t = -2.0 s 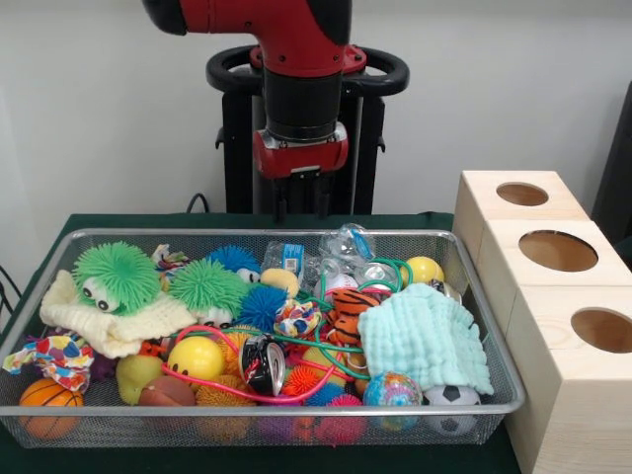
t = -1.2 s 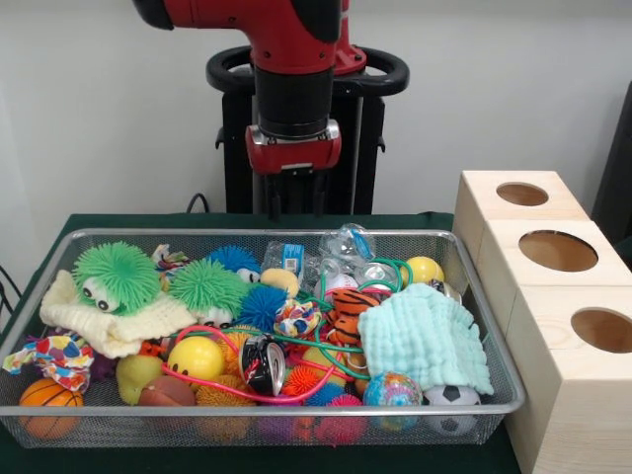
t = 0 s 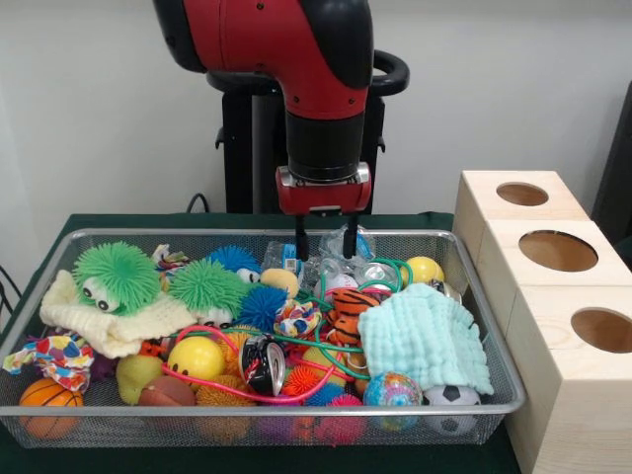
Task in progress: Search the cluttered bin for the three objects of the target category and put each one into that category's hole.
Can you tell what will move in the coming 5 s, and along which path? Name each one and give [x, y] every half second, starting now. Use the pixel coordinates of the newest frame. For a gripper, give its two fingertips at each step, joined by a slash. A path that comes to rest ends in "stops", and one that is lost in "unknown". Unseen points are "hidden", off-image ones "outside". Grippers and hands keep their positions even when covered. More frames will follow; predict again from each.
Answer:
crushed clear plastic bottle: [347, 250] [347, 250] [348, 250] [357, 256] [355, 256] [359, 258] [388, 264] [397, 269] stops
gripper: [340, 263]/[306, 266] [320, 257]/[286, 258] [315, 243]/[282, 242] [328, 245]/[297, 242] [327, 248]/[297, 243] [330, 249]/[299, 245] [362, 269]/[329, 271] [366, 280]/[331, 284] [365, 274]/[329, 280] [367, 260]/[328, 267] [430, 258]/[390, 265]

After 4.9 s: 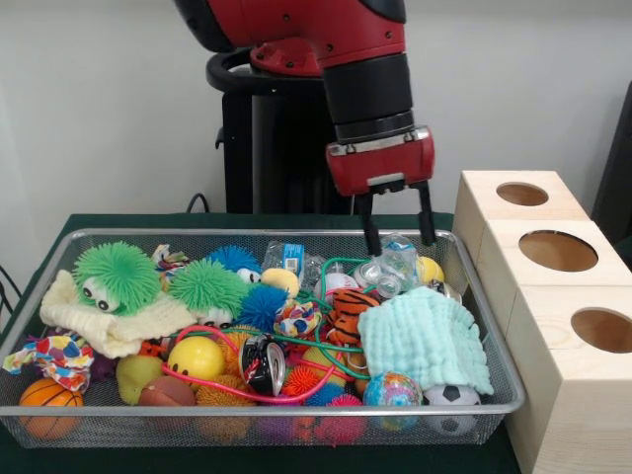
crushed clear plastic bottle: [396, 264] [396, 264] [396, 264] [394, 267] [385, 272] [384, 274] [386, 279] [394, 273] stops
gripper: [410, 259]/[371, 266] [445, 252]/[406, 259] [412, 248]/[376, 251] [389, 248]/[354, 250] [380, 253]/[346, 254] [367, 263]/[333, 264] [387, 275]/[354, 278] [411, 276]/[377, 282] [411, 271]/[378, 275] [415, 272]/[381, 273] [412, 276]/[379, 275]

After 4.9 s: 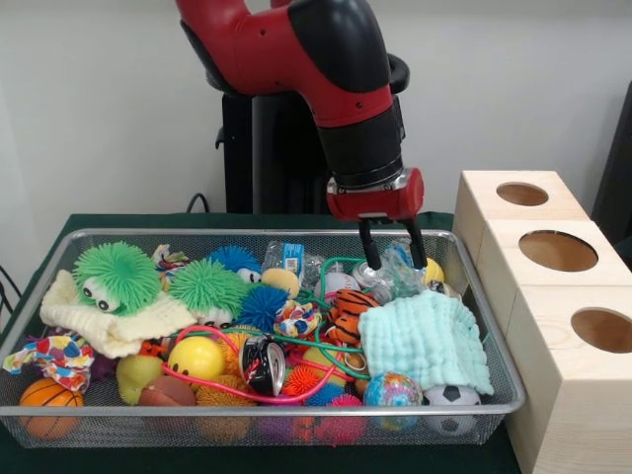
crushed clear plastic bottle: [398, 271] [393, 270] [387, 268] [387, 268] [387, 268] [390, 271] [392, 273] [392, 273] [394, 268] [389, 259] [389, 259]
gripper: [414, 274]/[381, 275] [404, 277]/[376, 270] [396, 275]/[374, 264] [396, 274]/[377, 261] [395, 275]/[377, 262] [392, 281]/[380, 265] [394, 280]/[385, 264] [392, 277]/[386, 265] [394, 269]/[386, 257] [410, 205]/[410, 205] [376, 190]/[376, 190]

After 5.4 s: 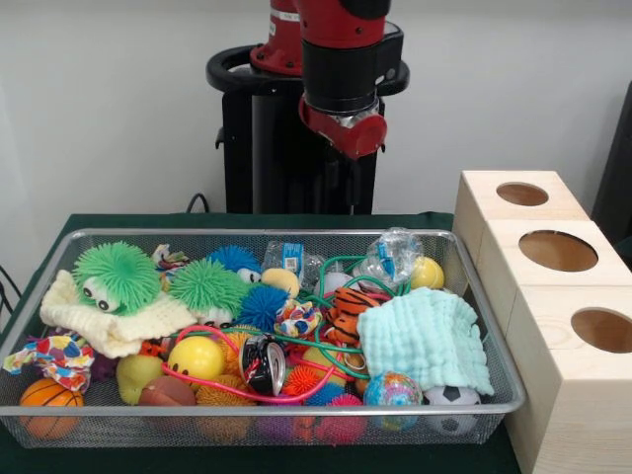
gripper: [348, 198]/[346, 196] [337, 221]/[316, 205] [342, 258]/[316, 247] [383, 260]/[351, 254] [435, 239]/[400, 236] [461, 232]/[426, 230] [455, 236]/[421, 235] [427, 232]/[395, 232] [418, 229]/[387, 229] [418, 231]/[388, 231] [400, 232]/[371, 231]

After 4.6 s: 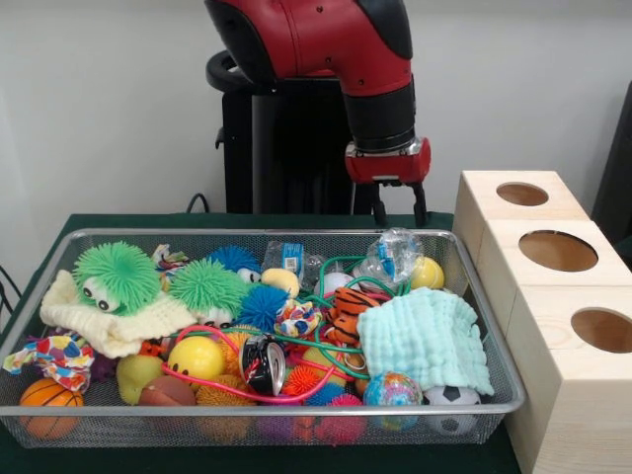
gripper: [415, 232]/[385, 231] [392, 232]/[364, 230] [387, 235]/[359, 233] [387, 237]/[358, 236] [386, 238]/[357, 237] [385, 238]/[356, 237] [384, 239]/[355, 238] [382, 242]/[353, 239] [381, 243]/[353, 238] [374, 241]/[346, 235] [366, 240]/[338, 233]

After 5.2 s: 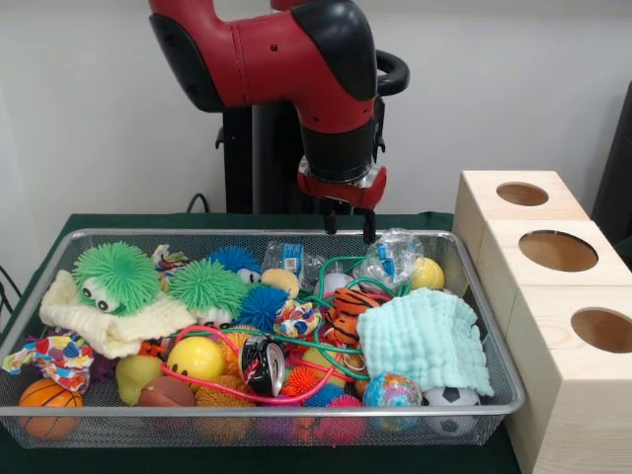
gripper: [362, 245]/[334, 238] [360, 273]/[330, 265] [419, 294]/[385, 285] [446, 297]/[411, 288] [412, 298]/[379, 289] [395, 286]/[363, 276] [425, 279]/[392, 271] [421, 268]/[389, 261] [410, 260]/[379, 252] [403, 258]/[372, 251] [381, 258]/[351, 251]

